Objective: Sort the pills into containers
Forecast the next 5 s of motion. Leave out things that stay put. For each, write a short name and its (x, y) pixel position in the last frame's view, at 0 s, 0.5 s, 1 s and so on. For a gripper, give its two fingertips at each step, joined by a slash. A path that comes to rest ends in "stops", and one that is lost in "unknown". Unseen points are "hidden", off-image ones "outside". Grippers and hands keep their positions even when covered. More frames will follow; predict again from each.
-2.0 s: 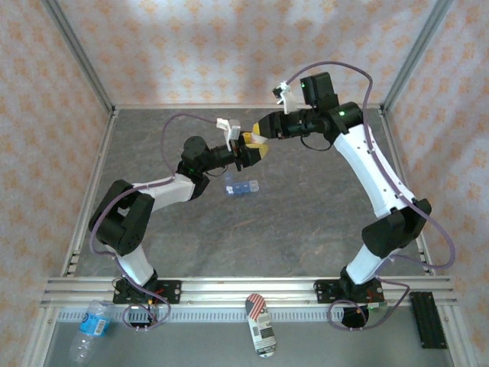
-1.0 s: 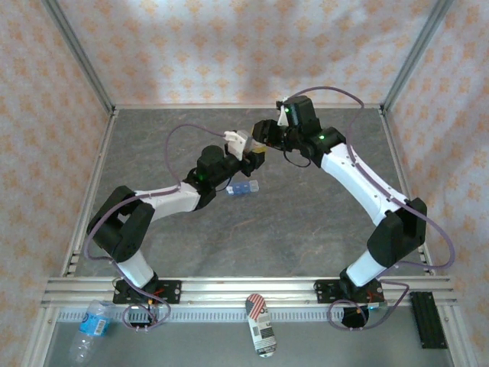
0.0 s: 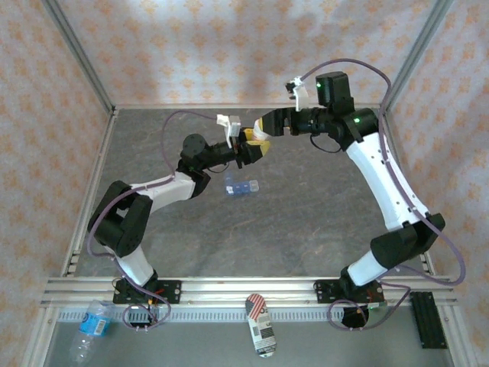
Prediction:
robot's left gripper: (266, 134)/(269, 142) (267, 136)/(270, 144) (266, 138)/(270, 145) (258, 141)/(267, 147) (261, 134)/(270, 141) (263, 130)/(268, 138) (271, 136)/(273, 143) (270, 135)/(273, 143) (259, 139)/(268, 145) (263, 134)/(272, 141) (269, 136)/(273, 144)
robot's right gripper: (261, 124)/(277, 121) (257, 130)/(267, 128) (258, 131)/(265, 130) (255, 134)/(263, 136) (254, 125)/(273, 131) (263, 119)/(280, 117) (261, 128)/(273, 125) (263, 128)/(269, 127) (259, 131)/(265, 133) (266, 120)/(285, 125) (267, 128)/(283, 125)

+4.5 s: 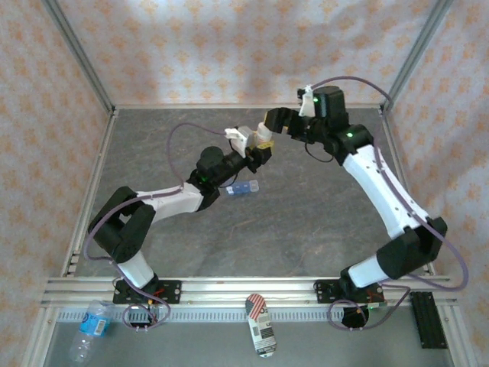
robot's left gripper: (263, 134)/(272, 141) (269, 136)/(273, 144) (273, 141)/(275, 149) (274, 140)/(276, 148) (274, 140)/(277, 148) (273, 141)/(277, 148) (260, 142)/(269, 148) (263, 138)/(272, 145) (264, 134)/(269, 141) (271, 139)/(273, 146) (271, 137)/(273, 145)
robot's right gripper: (266, 120)/(285, 126) (267, 128)/(284, 125) (264, 135)/(277, 132) (263, 136)/(275, 133) (265, 132)/(273, 131) (267, 133)/(273, 133) (258, 134)/(265, 136) (257, 126)/(273, 133) (266, 123)/(282, 122) (262, 127)/(274, 126) (262, 128)/(272, 127)

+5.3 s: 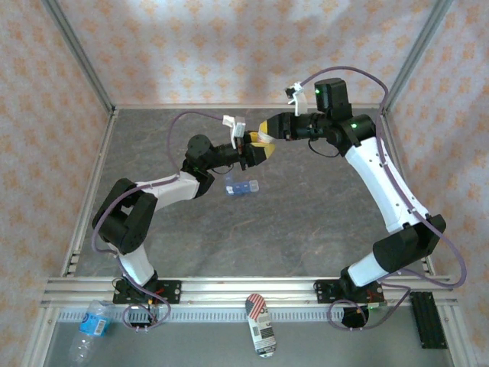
robot's left gripper: (271, 138)/(274, 145) (263, 140)/(270, 147) (259, 138)/(267, 144) (261, 128)/(266, 135) (268, 134)/(271, 141) (269, 134)/(272, 141) (272, 135)/(274, 142) (272, 136)/(274, 143) (269, 137)/(274, 144) (254, 139)/(265, 143) (260, 133)/(269, 139)
robot's right gripper: (264, 128)/(270, 128) (259, 131)/(265, 132) (255, 128)/(269, 133) (271, 116)/(287, 115) (261, 129)/(273, 127) (260, 130)/(271, 128) (260, 129)/(272, 128) (262, 127)/(270, 126) (262, 129)/(269, 129) (253, 131)/(261, 133) (273, 114)/(290, 118)

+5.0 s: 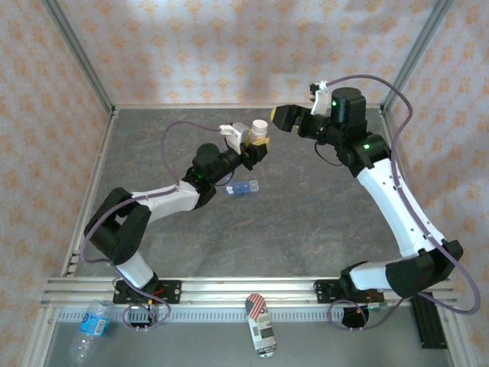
white pill bottle with orange label: (258, 133) (265, 134) (263, 134) (259, 133) (257, 130) (260, 129) (269, 134) (267, 133) (267, 133) (265, 135) (260, 136)
robot's left gripper: (259, 132)/(268, 139) (272, 133)/(276, 140) (274, 134)/(277, 142) (262, 132)/(271, 138) (258, 131)/(268, 136) (264, 130)/(271, 138) (275, 135)/(278, 142) (275, 134)/(277, 141) (275, 134)/(277, 141) (275, 135)/(277, 142) (263, 135)/(271, 142)
robot's right gripper: (273, 114)/(290, 118) (261, 125)/(275, 124) (265, 125)/(271, 125) (260, 126)/(267, 127) (260, 120)/(271, 124) (274, 116)/(290, 116) (262, 123)/(276, 122) (262, 124)/(276, 123) (263, 125)/(274, 124) (264, 125)/(271, 125) (258, 128)/(265, 129)

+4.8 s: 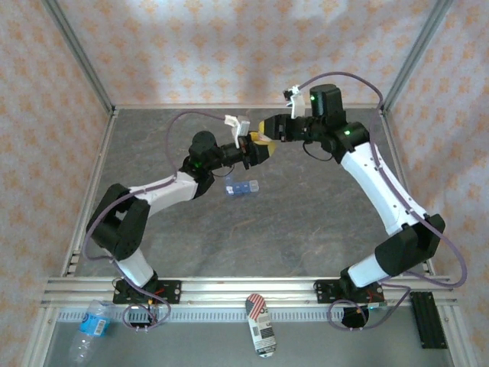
white pill bottle with orange label: (264, 136) (253, 135) (254, 129) (262, 135) (264, 135) (266, 139) (268, 143) hidden hidden hidden (296, 177)
robot's left gripper: (271, 137)/(276, 143) (251, 135)/(262, 140) (256, 128)/(265, 136) (269, 132)/(274, 140) (270, 134)/(275, 142) (265, 136)/(272, 143) (245, 147)/(262, 167) (215, 147)/(240, 157) (203, 146)/(231, 153) (201, 147)/(228, 153) (194, 137)/(222, 138)
robot's right gripper: (261, 128)/(268, 127) (254, 131)/(260, 133) (279, 109)/(295, 113) (257, 125)/(271, 123) (259, 127)/(266, 126) (260, 127)/(267, 128) (270, 130)/(278, 131) (291, 151)/(299, 152) (296, 166)/(304, 167) (292, 162)/(310, 166) (263, 122)/(281, 124)

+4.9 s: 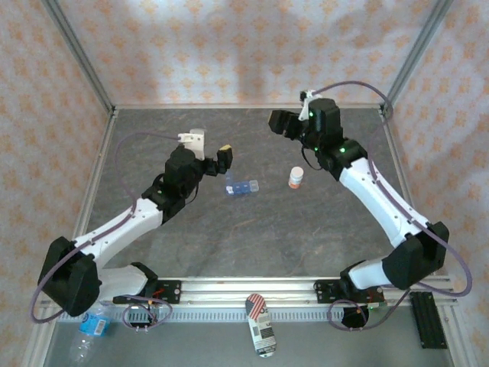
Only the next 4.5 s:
robot's left gripper: (198, 143)/(226, 146) (194, 127)/(222, 129) (198, 146)/(224, 151) (203, 148)/(225, 153) (218, 153)/(218, 153) (223, 165)/(223, 165) (228, 167)/(228, 167) (229, 172)/(229, 172) (232, 175)/(232, 175) (235, 186)/(235, 186)
robot's right gripper: (274, 116)/(293, 119) (246, 171)/(262, 171) (251, 183)/(267, 182) (251, 186)/(266, 185) stops

